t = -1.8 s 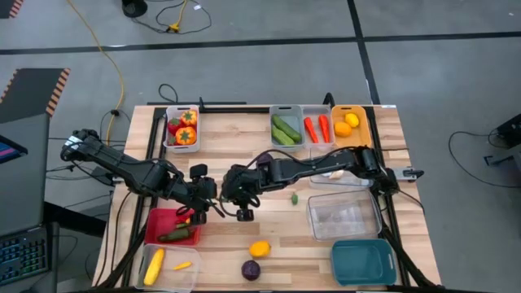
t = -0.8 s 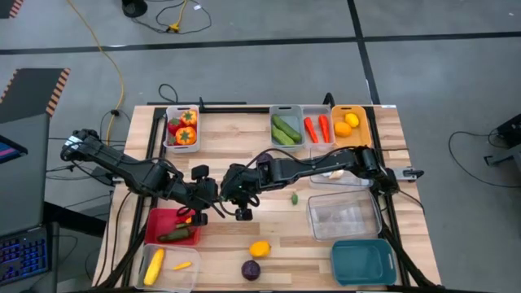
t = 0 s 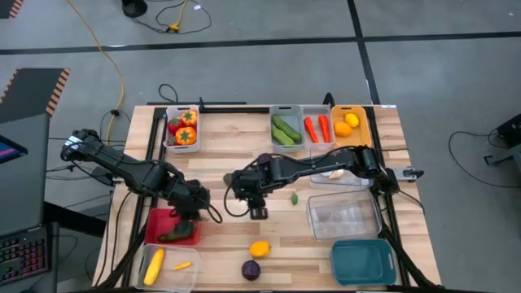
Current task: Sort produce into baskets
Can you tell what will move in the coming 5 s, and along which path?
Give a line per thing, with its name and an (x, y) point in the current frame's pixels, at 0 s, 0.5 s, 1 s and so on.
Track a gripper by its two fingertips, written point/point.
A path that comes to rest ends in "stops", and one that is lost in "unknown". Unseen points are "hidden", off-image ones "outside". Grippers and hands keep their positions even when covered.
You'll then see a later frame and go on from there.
robot's left gripper: (201, 219)/(201, 219) (175, 220)/(175, 223) (179, 212)/(181, 221) (180, 211)/(182, 219) (182, 208)/(184, 217) (183, 207)/(185, 216) stops
robot's right gripper: (248, 205)/(247, 195) (275, 204)/(274, 194) (282, 200)/(283, 191) (293, 201)/(294, 191) (314, 199)/(314, 190) (296, 198)/(297, 190) (296, 203)/(297, 196) (294, 204)/(296, 197) (292, 203)/(296, 197) (291, 205)/(295, 200) (289, 201)/(295, 196)

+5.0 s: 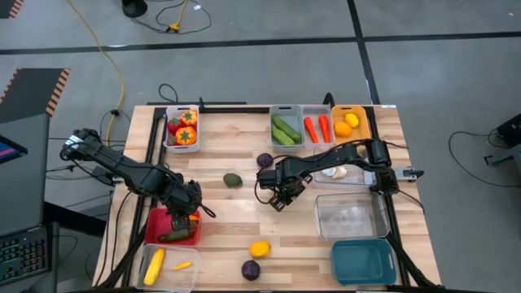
robot's left gripper: (186, 205)/(187, 215) (186, 205)/(187, 214) (187, 204)/(188, 213) (187, 204)/(188, 213) (187, 204)/(188, 213) (187, 204)/(188, 213) (187, 204)/(188, 213) (203, 200)/(204, 209) (227, 196)/(228, 207) (249, 197)/(249, 212) (261, 195)/(264, 209)
robot's right gripper: (289, 201)/(295, 196) (284, 201)/(287, 195) (286, 203)/(286, 195) (291, 200)/(290, 192) (286, 200)/(285, 193) (283, 197)/(283, 197) (279, 197)/(279, 197) (270, 198)/(270, 198) (270, 196)/(270, 196) (279, 186)/(279, 185) (293, 177)/(293, 176)

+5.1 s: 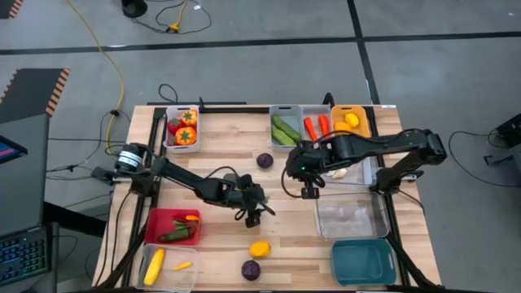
small green pepper: (264, 200) hidden hidden (247, 212) (203, 223) hidden hidden hidden hidden (167, 218) (167, 218)
robot's left gripper: (262, 195)/(265, 209) (263, 196)/(266, 206) (264, 199)/(265, 203) (250, 211)/(249, 214) (204, 222)/(204, 225) (172, 223)/(173, 229) (172, 218)/(175, 231) (174, 216)/(177, 229) (176, 214)/(179, 227) stops
robot's right gripper: (294, 176)/(294, 175) (295, 176)/(295, 175) (295, 176)/(295, 175) (295, 176)/(295, 175) (294, 176)/(294, 175) (294, 181)/(295, 177) (294, 186)/(295, 171) (282, 197)/(284, 181) (270, 245)/(267, 228) (263, 257)/(258, 241) (264, 258)/(259, 242)

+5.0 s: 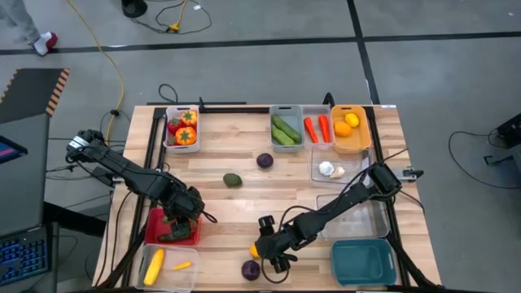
yellow-orange lemon: (260, 249) (262, 246) (270, 229) (287, 186) hidden hidden hidden (351, 113) (351, 113) stops
robot's left gripper: (180, 213)/(183, 226) (180, 212)/(184, 225) (181, 213)/(185, 226) (184, 214)/(188, 227) (193, 209)/(196, 222) (195, 210)/(198, 223) (195, 210)/(198, 223) (195, 210)/(198, 223) (200, 206)/(203, 219) (203, 205)/(205, 219) (218, 203)/(219, 217)
robot's right gripper: (264, 258)/(259, 242) (264, 258)/(260, 243) (270, 242)/(267, 229) (309, 160)/(312, 147) (336, 122)/(345, 113) (349, 113)/(360, 106) (351, 114)/(363, 107) (351, 114)/(363, 108) (349, 114)/(361, 108) (345, 119)/(356, 112) (349, 125)/(361, 120)

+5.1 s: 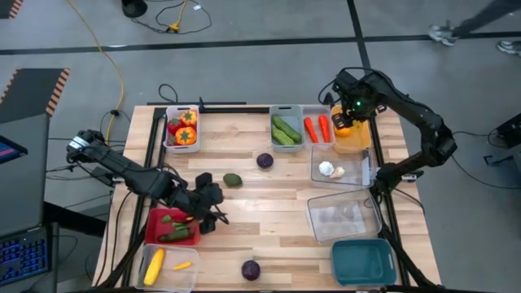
yellow-orange lemon: (352, 117) (351, 119) (350, 119) (349, 121) (347, 128) (345, 134) (347, 137) (353, 137) (354, 139) (354, 140) hidden
robot's left gripper: (223, 199)/(225, 214) (251, 188)/(252, 203) (245, 175)/(247, 189) (241, 175)/(244, 188) (241, 175)/(244, 188) (241, 175)/(244, 188) (241, 175)/(244, 188) (241, 175)/(244, 188) (242, 175)/(244, 188) (240, 171)/(243, 184) (232, 170)/(232, 183)
robot's right gripper: (349, 126)/(361, 121) (345, 127)/(357, 122) (345, 127)/(357, 122) (343, 125)/(355, 120) (343, 125)/(355, 120) (343, 125)/(356, 121) (344, 127)/(360, 120) (332, 129)/(348, 121) (318, 145)/(331, 133) (297, 158)/(307, 143) (292, 168)/(300, 152)

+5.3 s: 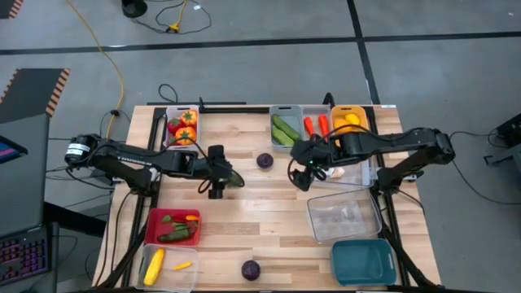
dark green avocado: (234, 181) (234, 181) (233, 181) (233, 181) hidden hidden (292, 210) (322, 233) (343, 251) (343, 255) (350, 256)
robot's left gripper: (232, 167)/(232, 181) (233, 160)/(235, 174) (235, 165)/(235, 180) (234, 171)/(233, 185) (234, 175)/(233, 187) (257, 181)/(257, 192) (289, 197)/(289, 209) (333, 233)/(332, 247) (351, 251)/(349, 266) (349, 251)/(348, 265) (348, 247)/(348, 266)
robot's right gripper: (289, 173)/(297, 156) (290, 177)/(297, 160) (290, 177)/(297, 160) (290, 177)/(297, 160) (290, 177)/(297, 160) (296, 176)/(302, 159) (305, 167)/(311, 149) stops

